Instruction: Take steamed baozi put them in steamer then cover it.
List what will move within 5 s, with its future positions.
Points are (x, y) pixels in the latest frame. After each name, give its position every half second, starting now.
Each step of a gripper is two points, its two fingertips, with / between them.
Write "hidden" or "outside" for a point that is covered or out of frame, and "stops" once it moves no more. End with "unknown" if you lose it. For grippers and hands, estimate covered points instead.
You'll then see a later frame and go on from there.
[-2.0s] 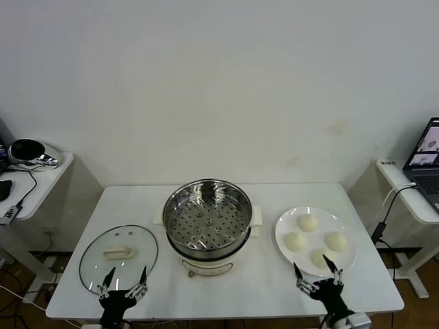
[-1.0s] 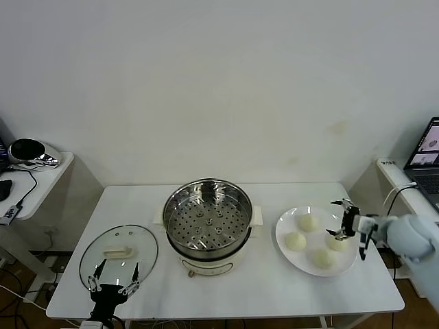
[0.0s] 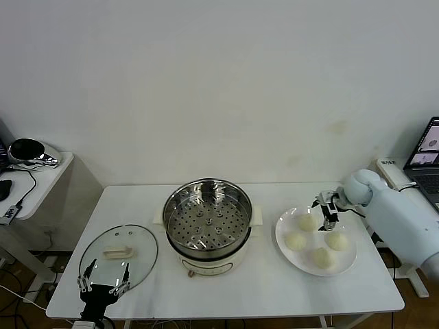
white baozi: (309, 223) (309, 223) (309, 219) (301, 201) (267, 175) (223, 179) (209, 195) (210, 200) stops
robot's left gripper: (95, 258)/(127, 262) (94, 257)/(127, 261) (94, 256)/(127, 261) (98, 253)/(130, 258) (96, 252)/(128, 256) (91, 252)/(124, 255) (89, 252)/(123, 255) (89, 252)/(123, 254) (91, 252)/(124, 255) (96, 249)/(129, 253) (95, 246)/(129, 251)
robot's right gripper: (311, 210)/(317, 232) (309, 214)/(314, 232) (310, 214)/(313, 225) (299, 183)/(303, 195) (246, 160)/(253, 173) (206, 183)/(217, 192) (204, 193)/(217, 199) (201, 196)/(216, 200) (197, 187)/(220, 196) (249, 175)/(264, 197) (296, 206)/(305, 232)

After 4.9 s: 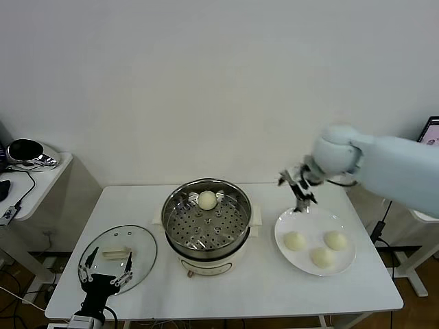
white baozi: (295, 241) (295, 241) (295, 241) (295, 240) (293, 225) (276, 188) (219, 192) (192, 209) (188, 217) stops
robot's left gripper: (96, 246)/(129, 251) (91, 247)/(125, 251) (88, 248)/(122, 253) (88, 248)/(122, 253) (91, 246)/(125, 250) (91, 242)/(125, 247) (87, 243)/(121, 246) (88, 242)/(122, 246) (88, 241)/(123, 245) (92, 240)/(126, 244) (94, 242)/(128, 247)
robot's right gripper: (292, 200)/(302, 225) (300, 219)/(308, 243) (292, 229)/(299, 251) (292, 233)/(297, 249) (295, 214)/(299, 230) (258, 175)/(262, 193) (206, 187)/(209, 205) (188, 205)/(190, 222) (188, 201)/(190, 225) (225, 184)/(232, 209) (293, 201)/(304, 227)

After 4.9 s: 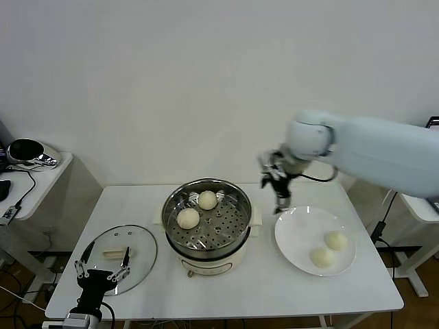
white baozi: (322, 258) (322, 258) (322, 258) (322, 258) (322, 256) (315, 229) (272, 199) (221, 201) (204, 226) (210, 235) (211, 235)
robot's left gripper: (93, 241)/(127, 246) (93, 245)/(127, 249) (90, 247)/(125, 251) (88, 248)/(122, 252) (87, 246)/(122, 250) (89, 244)/(123, 248) (88, 244)/(122, 248) (83, 245)/(118, 248) (79, 246)/(115, 249) (81, 246)/(117, 249) (84, 243)/(119, 246)
robot's right gripper: (282, 196)/(293, 222) (315, 225)/(326, 251) (324, 243)/(334, 269) (322, 247)/(330, 270) (322, 251)/(327, 266) (314, 218)/(318, 232) (262, 175)/(267, 190) (205, 202)/(216, 213) (199, 226)/(213, 233) (201, 230)/(222, 237) (213, 198)/(235, 216)

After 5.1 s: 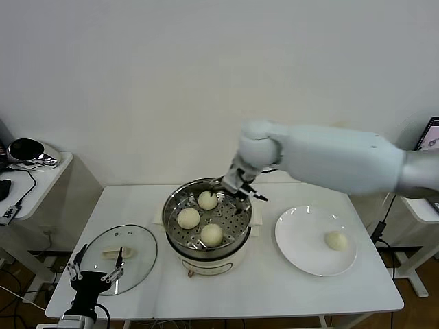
white baozi: (336, 241) (336, 241) (336, 241) (336, 241) (336, 241) (336, 240) (333, 217) (277, 186) (255, 196) (233, 207) (230, 211)
robot's right gripper: (225, 192)/(245, 213) (299, 194)/(309, 219) (333, 214)/(340, 238) (339, 225)/(345, 249) (336, 229)/(341, 251) (336, 232)/(339, 249) (327, 203)/(330, 221) (268, 177)/(270, 197) (233, 192)/(234, 211) (231, 201)/(232, 219) (232, 194)/(233, 219)

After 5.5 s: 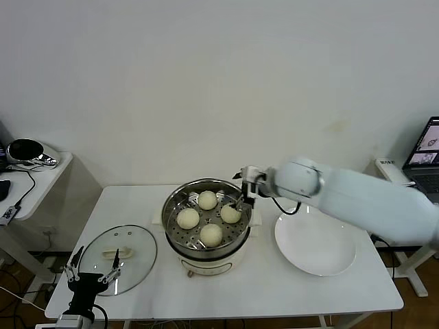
glass lid with cream handle: (119, 260) (119, 260) (119, 260) (118, 260) (118, 260) (117, 259) (118, 258) (112, 256) (95, 247) (97, 223) (143, 213)
robot's left gripper: (82, 245)/(116, 248) (82, 256)/(117, 258) (69, 255)/(98, 265) (89, 247)/(100, 262) (103, 234)/(109, 250) (108, 227)/(113, 243) (112, 231)/(114, 238) (112, 236)/(112, 237) (87, 224)/(88, 225) (90, 194)/(91, 196) (143, 182)/(144, 184)
robot's right gripper: (233, 176)/(227, 202) (251, 160)/(230, 181) (350, 212)/(320, 217) (391, 248)/(357, 245) (402, 258)/(366, 253) (401, 261)/(365, 256) (392, 262)/(357, 258) (385, 259)/(351, 256) (380, 254)/(346, 252) (368, 251)/(335, 251) (360, 250)/(327, 250)

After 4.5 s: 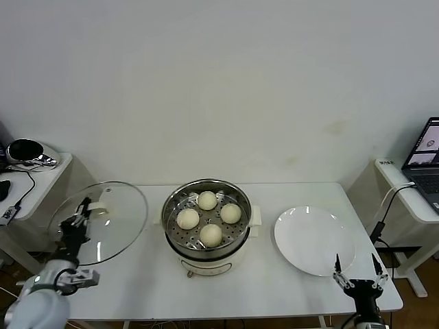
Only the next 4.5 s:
glass lid with cream handle: (97, 223) (143, 213) (181, 211) (203, 213) (206, 214) stops
robot's left gripper: (90, 194)/(91, 196) (143, 182)/(144, 184) (184, 182)/(184, 184) (203, 184)/(203, 186) (203, 187)/(203, 189) (205, 189)/(206, 191) (202, 185)/(206, 197) (156, 206)/(180, 223) (115, 253)/(148, 257) (106, 275)/(138, 275)
robot's right gripper: (368, 251)/(335, 251) (360, 250)/(327, 250) (361, 250)/(328, 250) (360, 252)/(327, 252) (359, 253)/(327, 253) (359, 254)/(327, 254) (355, 253)/(323, 254) (348, 251)/(316, 252) (327, 258)/(297, 262) (315, 267)/(286, 272)

